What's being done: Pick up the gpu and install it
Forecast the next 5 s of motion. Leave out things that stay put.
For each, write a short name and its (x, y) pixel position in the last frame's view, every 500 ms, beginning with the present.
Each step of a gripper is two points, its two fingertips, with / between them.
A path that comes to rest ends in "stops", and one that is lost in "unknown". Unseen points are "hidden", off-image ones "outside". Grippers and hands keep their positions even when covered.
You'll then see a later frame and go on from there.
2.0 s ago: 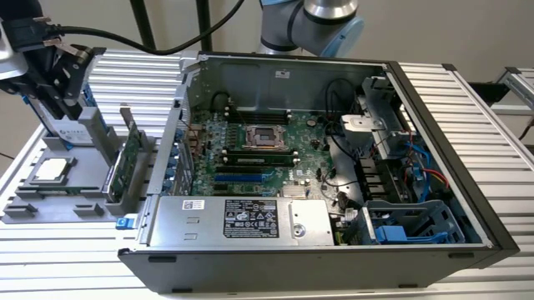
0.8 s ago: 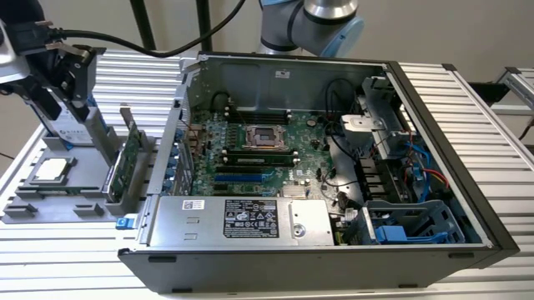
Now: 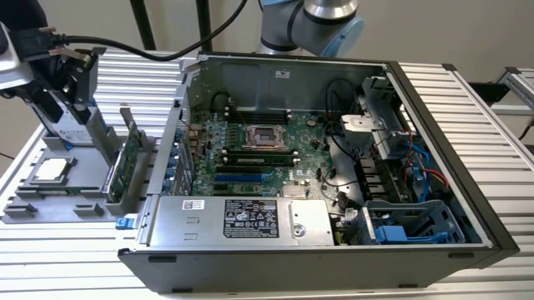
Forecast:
gripper: (103, 115)/(34, 112) (104, 116)/(35, 113) (105, 117)/(36, 113) (106, 118)/(38, 114) (107, 120)/(39, 117) (108, 122)/(41, 118) (109, 123)/(42, 120) (110, 124)/(43, 121) (111, 125)/(44, 122) stops

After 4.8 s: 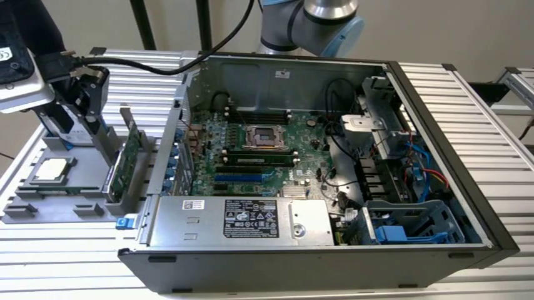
gripper: (113, 126)/(47, 123) (114, 127)/(48, 124) (115, 128)/(50, 125) (116, 129)/(51, 126) (116, 129)/(51, 127) (117, 130)/(52, 128) (117, 131)/(54, 129) (118, 132)/(55, 130) (119, 133)/(56, 131) stops

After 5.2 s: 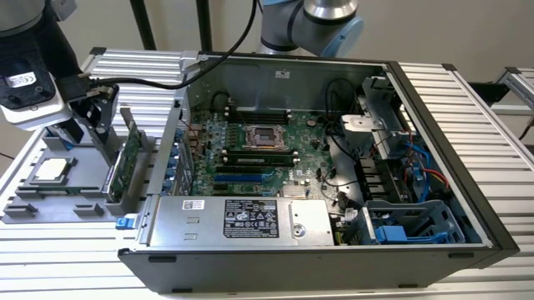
gripper: (121, 136)/(58, 134) (121, 137)/(59, 135) (122, 138)/(60, 136) (123, 138)/(62, 136) (124, 139)/(63, 137) (125, 139)/(65, 137) (126, 141)/(67, 139) (127, 142)/(68, 140) (128, 143)/(69, 142) stops

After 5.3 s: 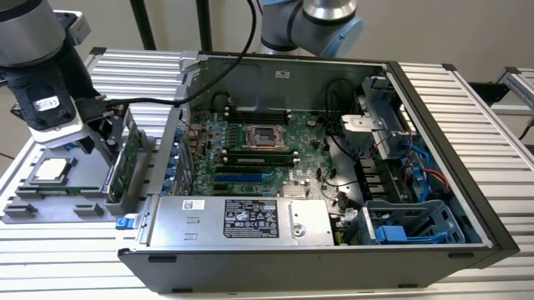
gripper: (129, 147)/(72, 145) (129, 148)/(72, 146) (130, 149)/(73, 148) (130, 151)/(73, 149) (130, 152)/(74, 150) (130, 153)/(74, 151) (131, 154)/(75, 152) (131, 155)/(76, 153) stops

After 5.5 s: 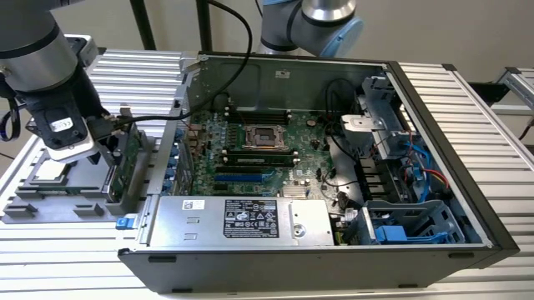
gripper: (134, 158)/(79, 157) (134, 158)/(81, 156) (135, 158)/(82, 157) (136, 159)/(84, 157) (137, 160)/(85, 158) (138, 160)/(86, 159) (138, 161)/(86, 160) (139, 161)/(87, 160) stops

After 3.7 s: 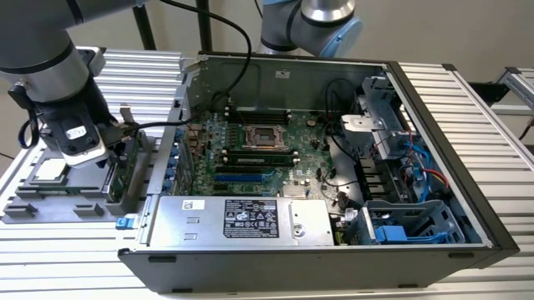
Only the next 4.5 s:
gripper: (139, 161)/(87, 161) (139, 162)/(88, 161) (140, 163)/(89, 162) (141, 164)/(90, 164) (141, 165)/(90, 165) (141, 165)/(91, 165) (142, 165)/(91, 165) (142, 165)/(91, 165) (119, 169)/(119, 169) (119, 169)/(119, 169)

